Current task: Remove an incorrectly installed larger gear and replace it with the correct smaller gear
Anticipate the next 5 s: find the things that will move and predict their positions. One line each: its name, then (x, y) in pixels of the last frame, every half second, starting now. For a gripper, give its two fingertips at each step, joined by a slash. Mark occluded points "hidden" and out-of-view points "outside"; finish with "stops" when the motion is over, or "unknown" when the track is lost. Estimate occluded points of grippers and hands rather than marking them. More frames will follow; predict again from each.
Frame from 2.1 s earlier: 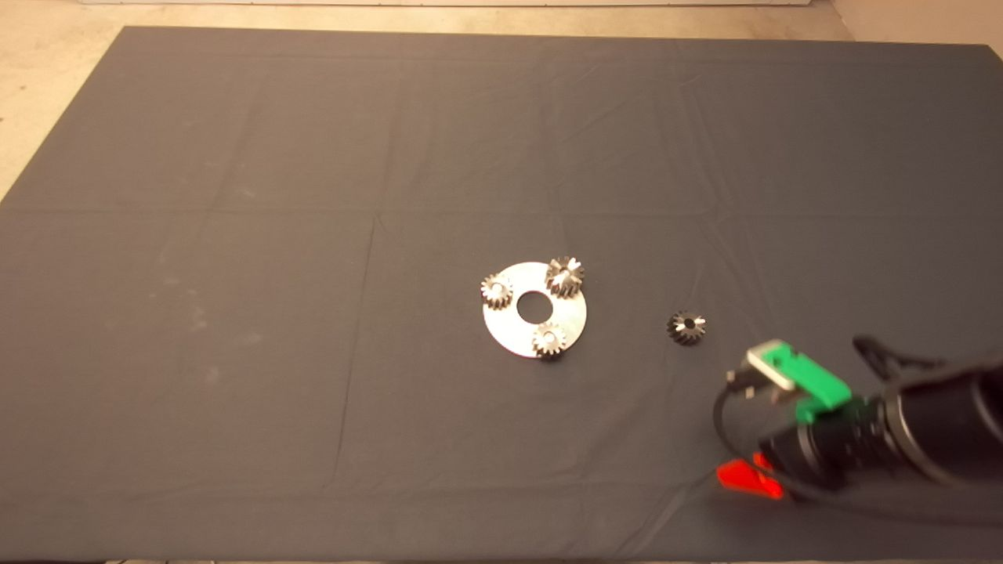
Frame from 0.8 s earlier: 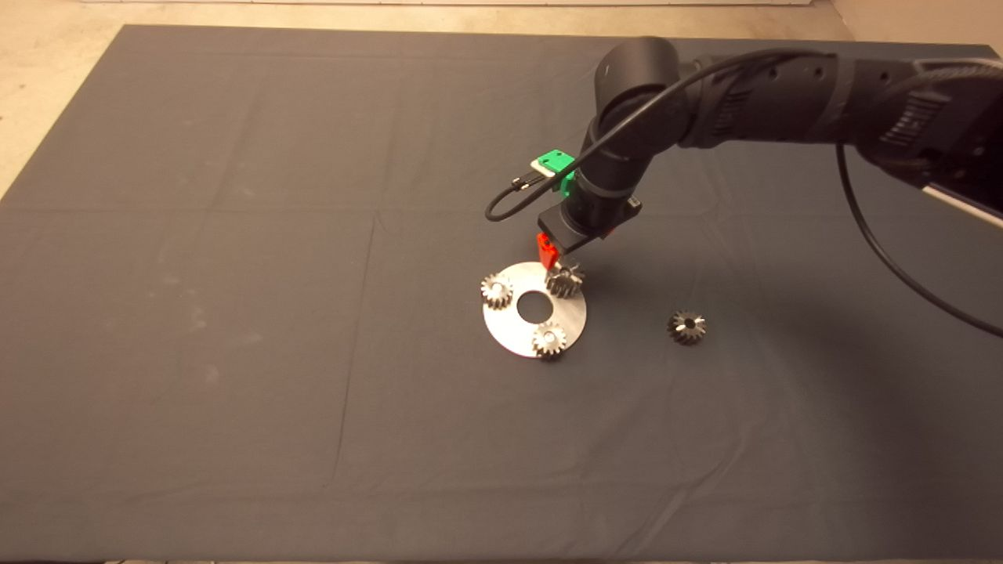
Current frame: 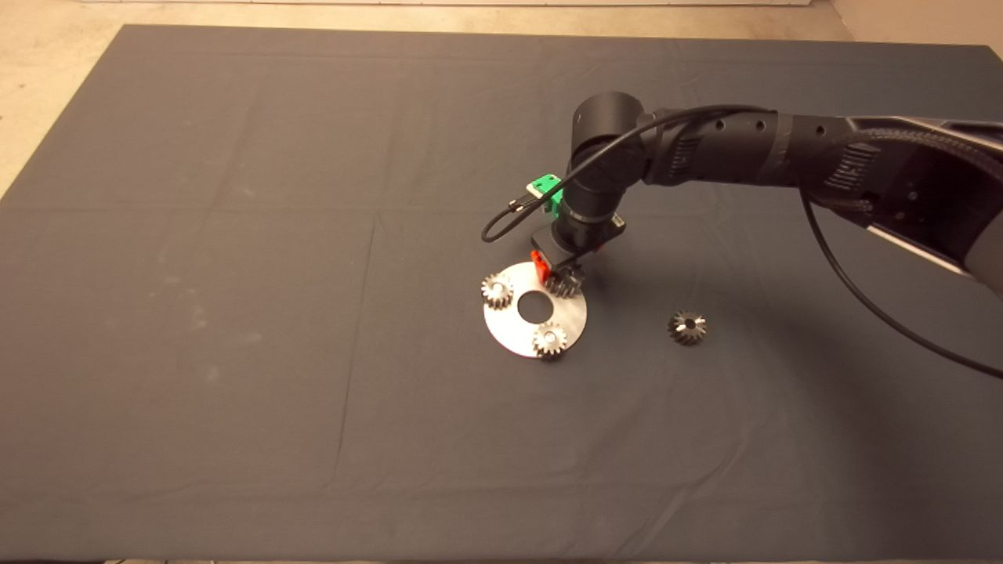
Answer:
larger steel bevel gear: (566, 277) (566, 277) (566, 277) (566, 277) (566, 277) (566, 277) (566, 277) (566, 277) (565, 277) (563, 268) (569, 245)
robot's right gripper: (546, 279)/(591, 254) (546, 279)/(590, 254) (545, 294)/(590, 270) (544, 301)/(590, 277) (544, 292)/(584, 270) (544, 287)/(578, 266) (547, 284)/(574, 267) (548, 283)/(573, 268) (548, 283)/(571, 269) (548, 271)/(569, 258) (547, 246)/(569, 233)

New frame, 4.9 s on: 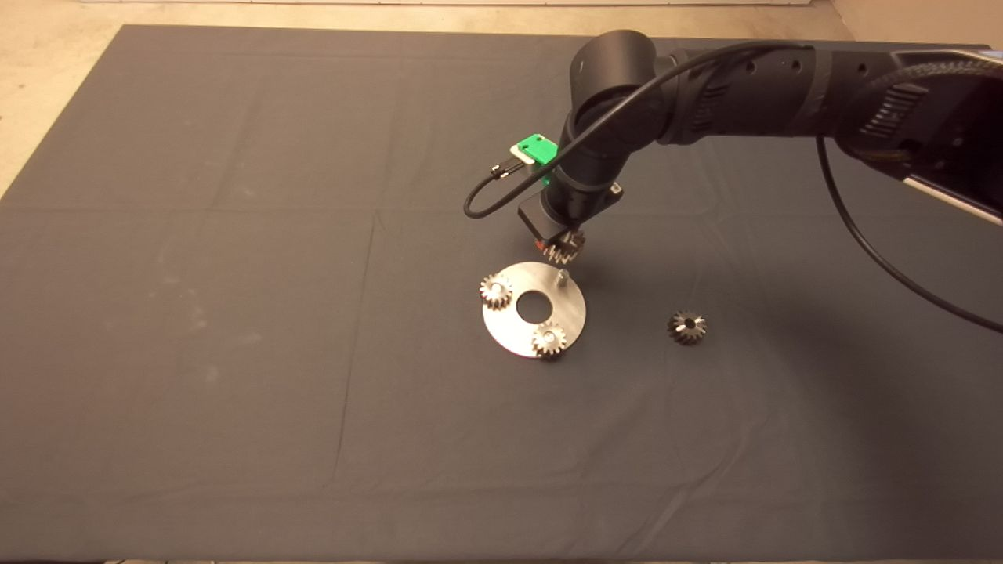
larger steel bevel gear: (563, 243) (612, 257) (661, 271) (707, 283) (706, 282) (706, 280) (712, 271) (712, 269) hidden hidden hidden
robot's right gripper: (547, 245)/(569, 232) (590, 240)/(612, 230) (678, 281)/(701, 274) (689, 286)/(713, 279) (685, 287)/(710, 280) (690, 282)/(715, 275) (698, 265)/(730, 255) (686, 276)/(727, 262) (664, 319)/(708, 299) (653, 335)/(697, 316) (654, 334)/(698, 320)

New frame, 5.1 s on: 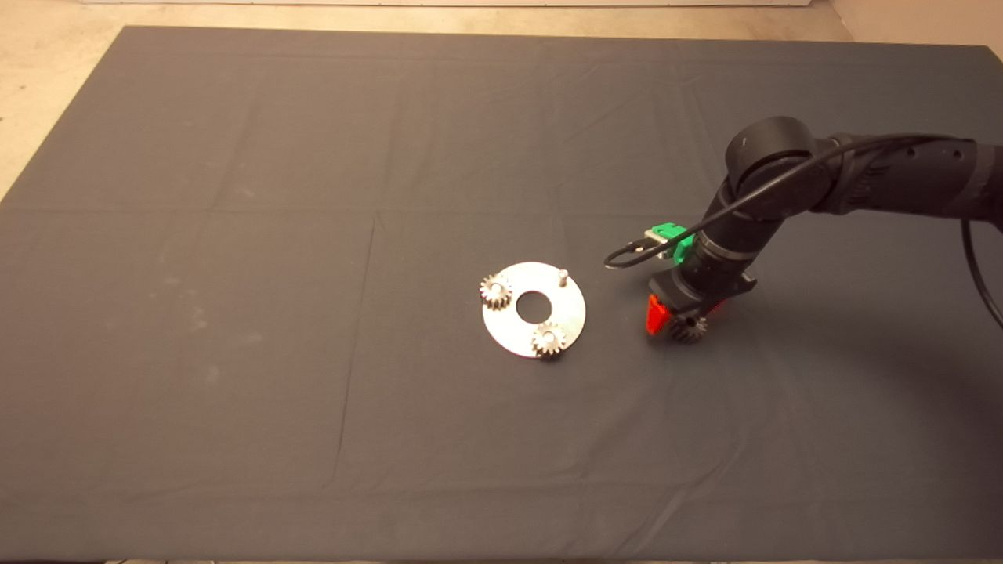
robot's right gripper: (656, 329)/(700, 315) (658, 311)/(701, 297) (651, 302)/(694, 288) (651, 329)/(693, 313) (657, 322)/(700, 308) (666, 321)/(709, 308) (679, 340)/(722, 328) (676, 342)/(719, 329) (659, 337)/(696, 323) (656, 334)/(687, 321) (656, 334)/(687, 321)

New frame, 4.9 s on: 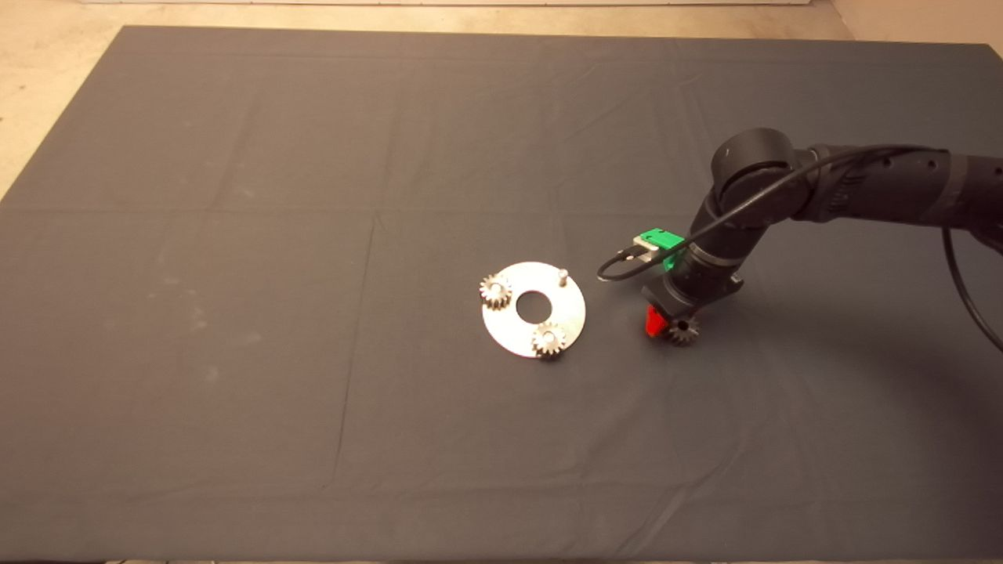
smaller steel bevel gear: (682, 329) (682, 329) (682, 329) (694, 330) (693, 331) (691, 331) (691, 331) (691, 331) (683, 304) (654, 259) (623, 210)
robot's right gripper: (656, 334)/(687, 320) (656, 334)/(687, 321) (657, 333)/(688, 320) (680, 330)/(712, 319) (680, 335)/(710, 324) (675, 336)/(701, 326) (677, 335)/(699, 326) (677, 335)/(698, 327) (671, 311)/(691, 303) (663, 266)/(684, 257) (610, 217)/(632, 211)

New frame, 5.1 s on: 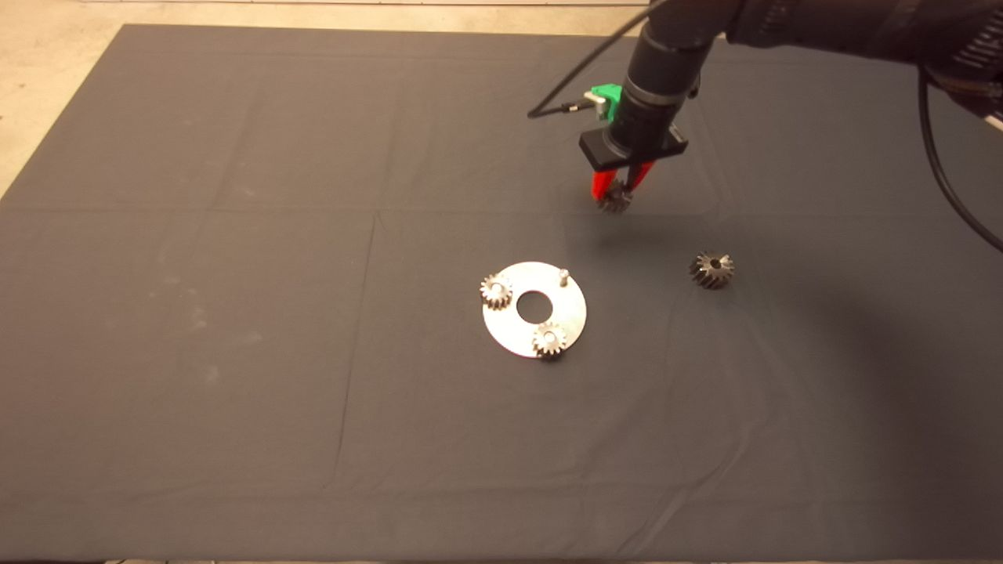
smaller steel bevel gear: (614, 197) (591, 187) (571, 236) (562, 251) (561, 257) (559, 264) stops
robot's right gripper: (602, 197)/(624, 192) (574, 189)/(597, 183) (558, 245)/(580, 238) (553, 248)/(574, 240) (551, 255)/(571, 246) (549, 263)/(569, 255) stops

